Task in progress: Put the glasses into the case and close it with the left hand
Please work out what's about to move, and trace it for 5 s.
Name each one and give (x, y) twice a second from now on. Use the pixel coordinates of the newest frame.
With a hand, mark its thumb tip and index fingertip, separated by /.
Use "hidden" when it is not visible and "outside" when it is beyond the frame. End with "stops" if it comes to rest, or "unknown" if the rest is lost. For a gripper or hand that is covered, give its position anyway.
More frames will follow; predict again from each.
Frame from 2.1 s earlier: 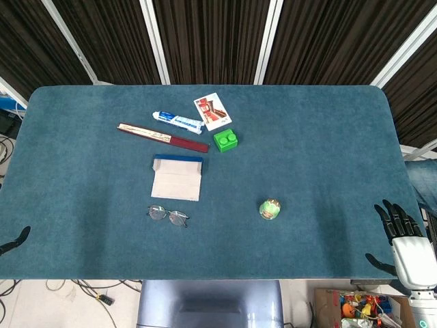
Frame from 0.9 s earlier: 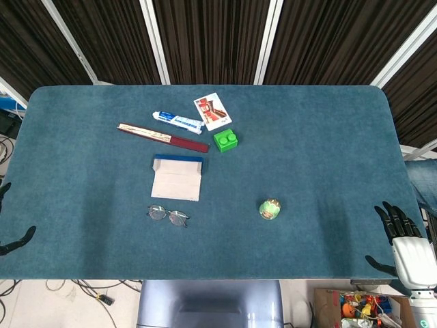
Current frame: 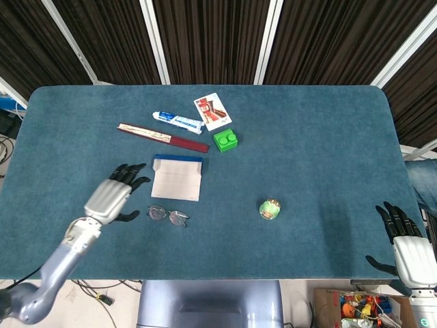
thin-framed glasses: (168, 216) (168, 216) (168, 216) (166, 215) (167, 215) (166, 215) (166, 214) (167, 211) (170, 206) (177, 190) (178, 180)
left robot hand: (139, 212)/(150, 180) (160, 217)/(171, 197) (165, 216)/(172, 203) (166, 212)/(169, 209) (167, 212)/(169, 209) (167, 212)/(169, 209) (166, 211)/(168, 209) (167, 209)/(169, 206) (169, 204)/(171, 201) (176, 191)/(178, 188) (177, 183)/(178, 179)

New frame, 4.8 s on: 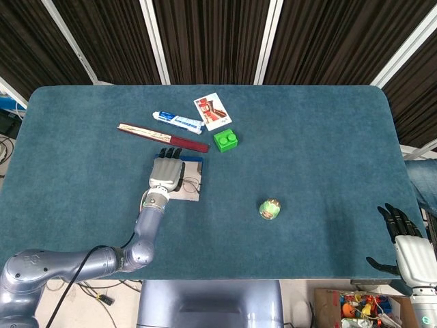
thin-framed glasses: (180, 182) (175, 176) (174, 174) (175, 172) stops
left robot hand: (179, 185)/(181, 181) (173, 179)/(175, 175) (173, 177)/(175, 173) (175, 175)/(175, 171) (177, 175)/(177, 168) (178, 174)/(179, 163) (173, 180)/(176, 157) (168, 191)/(173, 161) (170, 194)/(175, 167) stops

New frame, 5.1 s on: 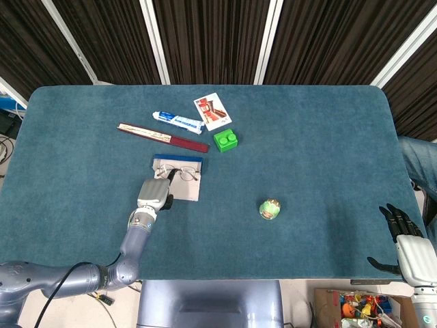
left robot hand: (171, 195)/(178, 169) (172, 194)/(178, 168) (172, 195)/(177, 169) (171, 195)/(177, 167) (172, 194)/(178, 166) (172, 191)/(178, 163) (177, 188)/(182, 162) (172, 190)/(178, 164) stops

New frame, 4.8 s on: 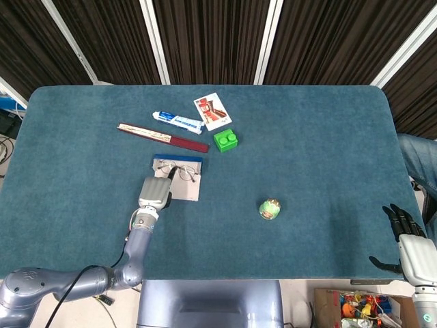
thin-framed glasses: (178, 171) (178, 170) (179, 168) (179, 166) (180, 165) (180, 165) (180, 165) (180, 165) (180, 164) (181, 161) (181, 161)
blue folding glasses case: (177, 178) (177, 178) (177, 178) (177, 178) (177, 178) (177, 178) (177, 178) (177, 178) (177, 176) (178, 171) (178, 169)
left robot hand: (170, 193)/(177, 167) (172, 191)/(178, 165) (173, 189)/(180, 163) (175, 188)/(180, 162) (177, 192)/(183, 164) (173, 208)/(182, 170) (170, 207)/(182, 167) (172, 203)/(184, 166) (174, 199)/(185, 168) (176, 193)/(186, 169) (177, 188)/(185, 170)

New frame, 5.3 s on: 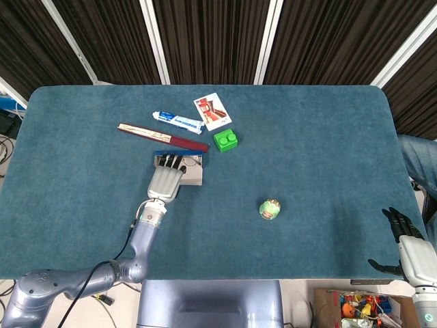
thin-framed glasses: (181, 161) (181, 161) (181, 161) (180, 165) (175, 174) hidden hidden hidden hidden hidden hidden
blue folding glasses case: (178, 168) (178, 169) (178, 168) (177, 171) (174, 176) stops
left robot hand: (178, 186)/(184, 170) (176, 187)/(180, 179) (175, 186)/(178, 181) (171, 188)/(174, 183) (163, 189)/(165, 184) (162, 184)/(166, 176) (166, 178)/(172, 164) (168, 177)/(175, 161) (169, 176)/(178, 153) (168, 176)/(180, 140) (166, 176)/(180, 139)

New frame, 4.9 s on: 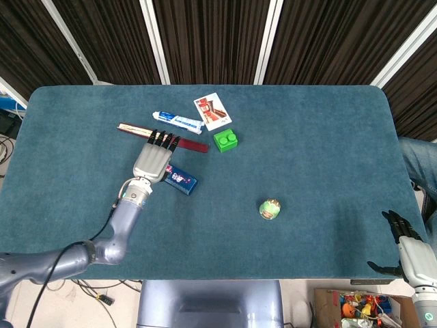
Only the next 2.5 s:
left robot hand: (167, 174)/(180, 137) (165, 184)/(185, 151) (165, 187)/(185, 155) (166, 186)/(184, 159) (165, 187)/(184, 159) (161, 184)/(177, 152)
human hand: outside outside (422, 186)/(416, 181) (423, 206)/(417, 203) (426, 218)/(429, 208) (429, 217)/(432, 207)

